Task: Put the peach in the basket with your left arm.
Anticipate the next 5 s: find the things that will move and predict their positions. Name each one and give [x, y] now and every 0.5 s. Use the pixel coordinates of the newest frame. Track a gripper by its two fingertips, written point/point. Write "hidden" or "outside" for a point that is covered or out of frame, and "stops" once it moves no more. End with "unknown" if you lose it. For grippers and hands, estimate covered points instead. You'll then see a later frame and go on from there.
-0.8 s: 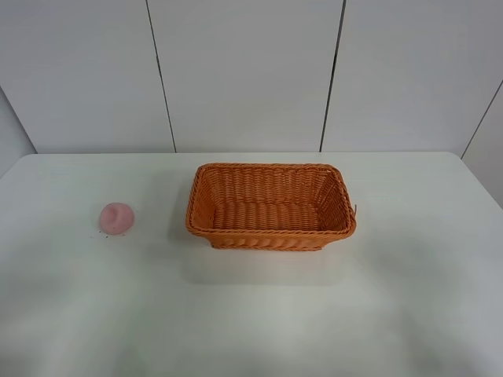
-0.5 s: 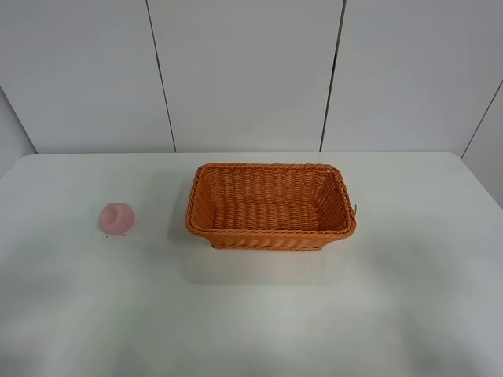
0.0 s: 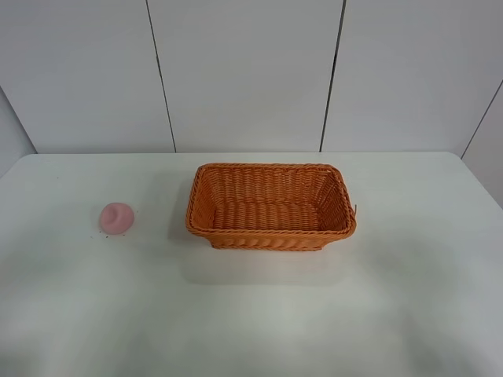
pink peach: [117, 218] [117, 218] [117, 218] [117, 218] [116, 216] [112, 208] [120, 177] [176, 158] [248, 188] [255, 211] [254, 215]
gripper: outside outside outside outside [96, 216]/[128, 217] [102, 208]/[117, 212] [113, 177]/[122, 183] [170, 158]/[177, 164] [244, 189]/[249, 194] [242, 201]/[269, 213] [209, 162]/[249, 173]

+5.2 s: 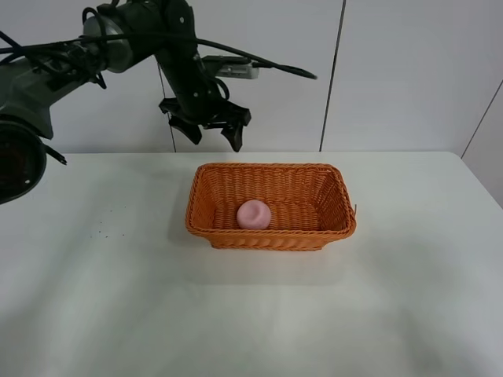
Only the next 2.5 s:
gripper: [196, 144]/[237, 152] [118, 156]/[158, 159] [74, 165]/[117, 164] [48, 178]/[96, 177] outside outside

